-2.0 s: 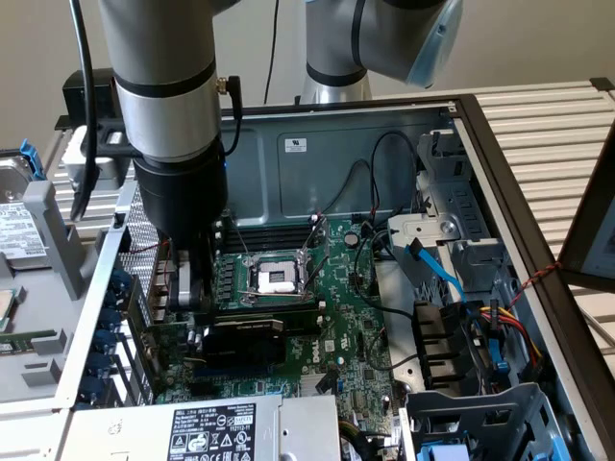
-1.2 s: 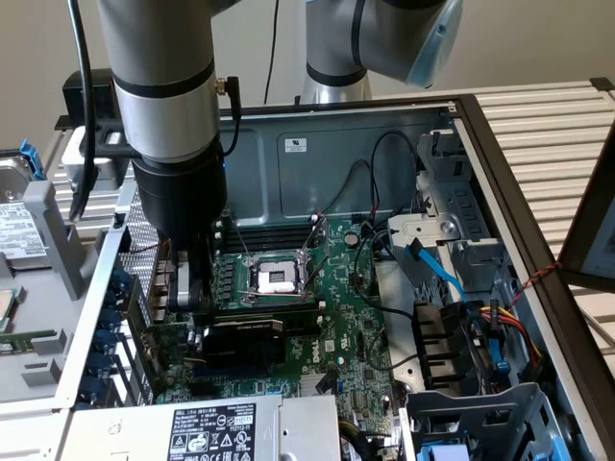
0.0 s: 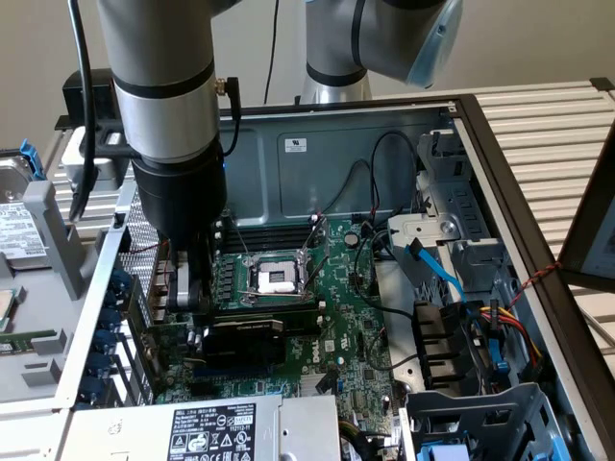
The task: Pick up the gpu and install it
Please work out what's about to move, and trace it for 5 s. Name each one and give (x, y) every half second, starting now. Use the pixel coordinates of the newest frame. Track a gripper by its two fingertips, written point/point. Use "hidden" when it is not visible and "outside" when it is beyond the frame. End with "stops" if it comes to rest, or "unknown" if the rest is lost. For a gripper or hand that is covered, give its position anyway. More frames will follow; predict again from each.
gripper: (210, 341)/(210, 342) (210, 342)/(210, 342) (210, 342)/(210, 343) (209, 343)/(209, 344) (209, 343)/(209, 344) (207, 338)/(207, 339) (207, 334)/(206, 334) (224, 336)/(224, 337) (250, 327)/(250, 328) (261, 325)/(260, 326) (261, 324)/(261, 325)

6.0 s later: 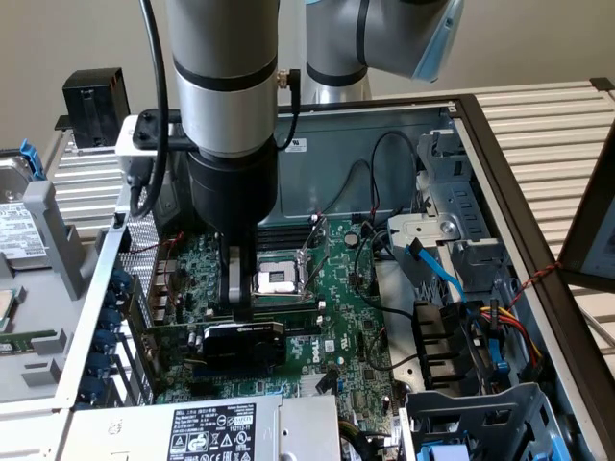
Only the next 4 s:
gripper: (260, 333)/(260, 333) (260, 334)/(260, 334) (258, 337)/(258, 337) (258, 340)/(258, 340) (257, 341)/(257, 342) (256, 341)/(256, 342) (251, 326)/(251, 327) (245, 305)/(245, 305) (243, 293)/(243, 294)

